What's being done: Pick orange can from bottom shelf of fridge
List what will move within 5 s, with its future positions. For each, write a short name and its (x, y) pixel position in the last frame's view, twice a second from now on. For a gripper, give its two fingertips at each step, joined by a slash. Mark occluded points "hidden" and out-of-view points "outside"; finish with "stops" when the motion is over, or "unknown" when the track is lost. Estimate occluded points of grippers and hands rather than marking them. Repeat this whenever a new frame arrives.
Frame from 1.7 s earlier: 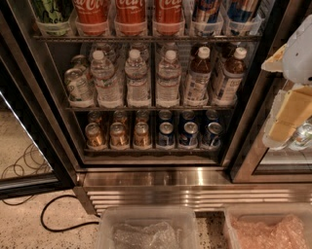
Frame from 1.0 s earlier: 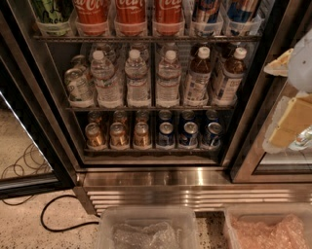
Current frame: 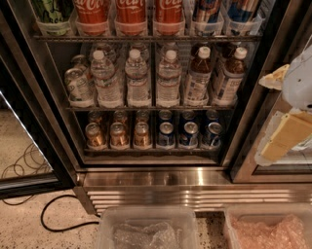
robot gripper: (260, 164)/(259, 82) (220, 185)/(229, 105) (176, 211)/(192, 135) (139, 234)/(158, 162) (121, 244)/(139, 174) (114, 239)/(138, 174) (106, 218)/(140, 160) (101, 198)/(144, 149) (103, 196)/(149, 152) (104, 194)/(155, 156) (105, 207)/(155, 172)

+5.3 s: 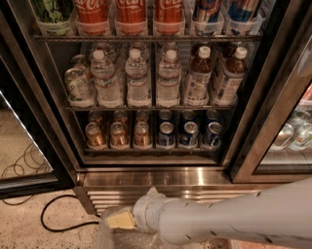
robot gripper: (105, 221)/(153, 187) (98, 225)/(146, 195) (94, 227)/(142, 197) (93, 223)/(140, 199) (98, 213)/(142, 198) (106, 207)/(146, 197) (104, 202)/(148, 192) (104, 198)/(149, 189) (103, 195)/(150, 186) (102, 196)/(149, 188) (97, 194)/(146, 184)

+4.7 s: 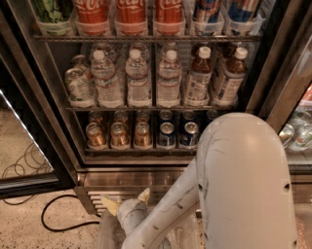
robot gripper: (101, 197)/(149, 188) (95, 192)/(144, 182) (87, 186)/(136, 173) (84, 181)/(133, 166) (85, 177)/(134, 162) (88, 174)/(137, 159) (91, 170)/(139, 156) (95, 167)/(142, 154) (91, 161)/(137, 148) (85, 157)/(132, 143) (89, 152)/(129, 141)

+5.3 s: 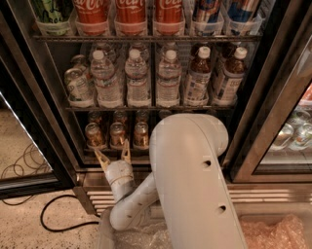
robot gripper: (95, 149)/(127, 139) (97, 147)/(133, 137) (99, 143)/(136, 136) (98, 142)/(134, 134) (94, 141)/(134, 131) (99, 138)/(135, 130) (103, 135)/(135, 129) (107, 133)/(132, 129) (110, 131)/(131, 129) (109, 132)/(131, 129) (108, 133)/(131, 130)

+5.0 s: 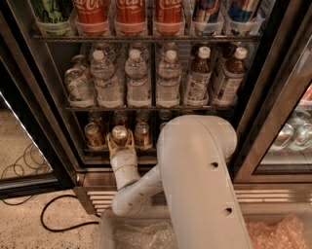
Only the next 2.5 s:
orange can: (120, 136) (117, 134) (118, 135) (120, 137) (121, 140) (123, 143)
robot gripper: (108, 133)/(131, 130) (105, 131)/(128, 127) (105, 132)/(129, 128) (106, 135)/(130, 129) (108, 140)/(132, 132) (110, 145)/(134, 135)

